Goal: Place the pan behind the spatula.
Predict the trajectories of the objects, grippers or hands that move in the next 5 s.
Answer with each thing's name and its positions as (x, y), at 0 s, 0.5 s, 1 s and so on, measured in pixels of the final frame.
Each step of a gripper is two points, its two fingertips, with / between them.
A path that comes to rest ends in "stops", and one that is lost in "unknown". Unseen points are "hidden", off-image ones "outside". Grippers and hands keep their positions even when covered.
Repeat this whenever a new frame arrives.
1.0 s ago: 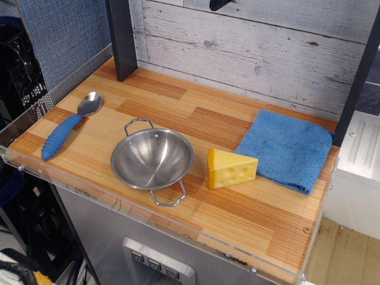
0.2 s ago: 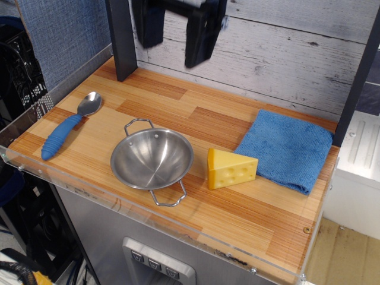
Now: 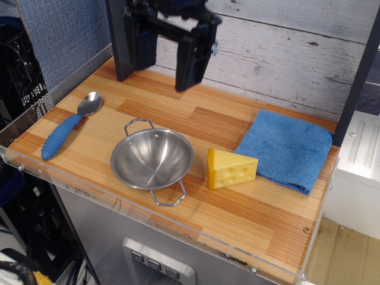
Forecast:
small steel two-handled pan: (153, 160) (153, 160) (153, 160) (153, 160) (153, 160) (153, 160) (156, 159) (155, 154) (151, 134) (135, 111) (126, 100)
black robot gripper: (142, 68)/(183, 90) (146, 116)/(186, 140) (173, 149)/(211, 172) (170, 156)/(206, 180) (166, 156)/(202, 180) (169, 170)/(203, 194) (178, 178)/(192, 189) (178, 171)/(187, 179) (175, 141)/(184, 147) (154, 113)/(163, 118) (145, 102)/(155, 106)

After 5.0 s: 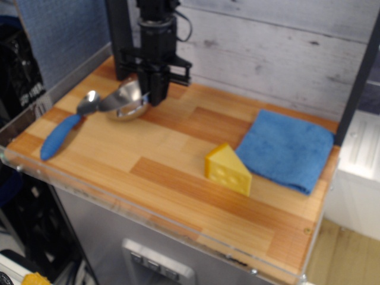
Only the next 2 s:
small steel two-handled pan: (126, 100) (130, 103) (137, 110) stops
black robot gripper: (145, 102)/(155, 106) (149, 114)/(162, 119) (154, 128)/(173, 134) (144, 61)/(180, 68) (142, 30)/(186, 42)

